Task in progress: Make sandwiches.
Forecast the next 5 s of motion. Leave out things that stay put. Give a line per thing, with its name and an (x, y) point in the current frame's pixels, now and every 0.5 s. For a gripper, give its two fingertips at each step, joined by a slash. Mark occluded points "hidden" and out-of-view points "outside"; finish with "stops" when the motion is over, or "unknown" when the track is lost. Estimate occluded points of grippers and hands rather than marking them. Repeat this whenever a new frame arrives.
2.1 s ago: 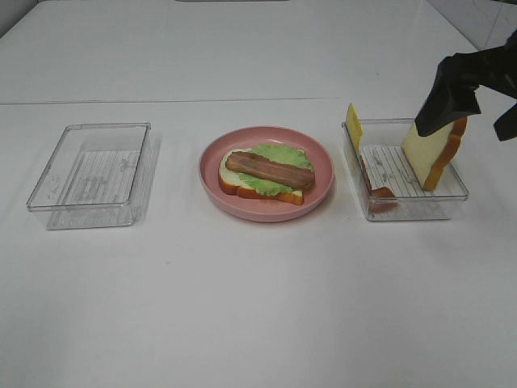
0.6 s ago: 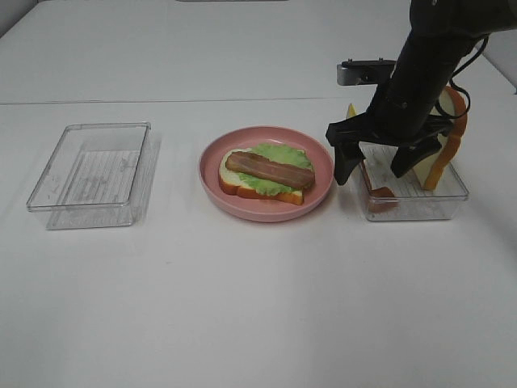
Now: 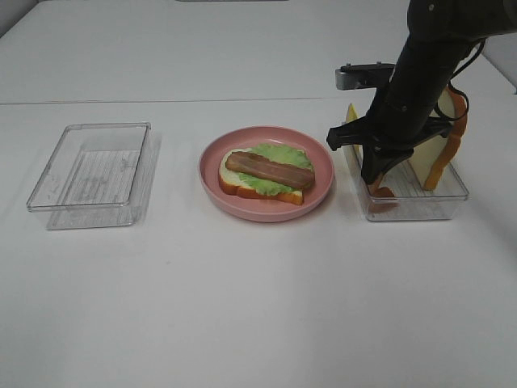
bacon strip: (379, 188) (385, 170) (322, 150) (259, 129) (244, 143) (254, 156) (254, 162) (262, 167) stops
black robot gripper: (369, 183)/(376, 180) (376, 163)/(384, 160) (320, 141)/(327, 137) (263, 119)/(271, 115) (248, 138)/(254, 133) (268, 144)/(275, 139) (272, 150)/(279, 145) (273, 154)/(317, 129) (281, 112)/(332, 84) (296, 122)/(347, 99) (311, 132)/(363, 113)

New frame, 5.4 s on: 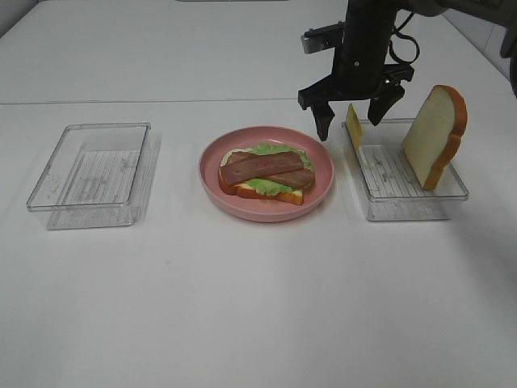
yellow cheese slice: (354, 130) (355, 131) (359, 137) (355, 86) (326, 79) (281, 118) (248, 154) (260, 169) (264, 166) stops
black robot gripper: (323, 141)/(375, 124) (344, 137)/(364, 131) (355, 133)/(361, 128) (356, 80)/(363, 75) (325, 74)/(331, 69) (280, 113)/(287, 107) (250, 148)/(257, 142) (274, 161)/(280, 154) (267, 162)/(294, 145) (264, 151)/(313, 124) (311, 90)/(371, 64)

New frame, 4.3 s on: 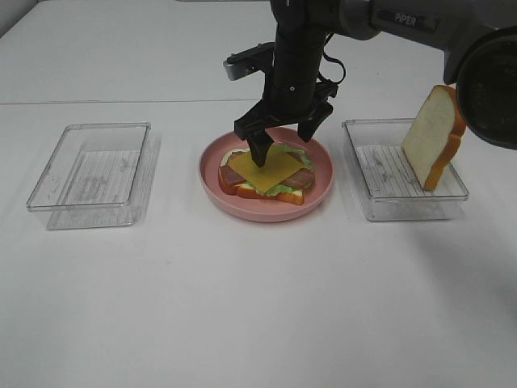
white bread slice: (435, 137) (435, 137) (435, 137) (435, 137) (435, 137) (435, 137) (432, 138) (429, 97) (335, 101) (257, 112) (253, 135)
black robot gripper: (260, 167)/(305, 141) (270, 129)/(324, 99) (373, 33)/(442, 12) (421, 74)/(493, 63) (423, 113)/(493, 104) (412, 136)/(477, 129) (435, 135)/(457, 129) (434, 95)/(457, 87) (342, 99)/(365, 94) (265, 110)/(288, 106) (261, 133)/(284, 127)

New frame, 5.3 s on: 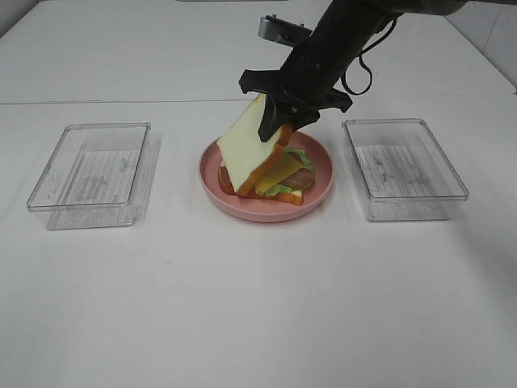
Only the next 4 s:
white bread slice: (254, 145) (262, 150) (270, 156) stops
black robot gripper: (264, 141)/(286, 136) (281, 116)/(322, 104) (297, 90)/(359, 73) (362, 74)/(439, 49) (464, 161)/(495, 138) outside outside outside outside

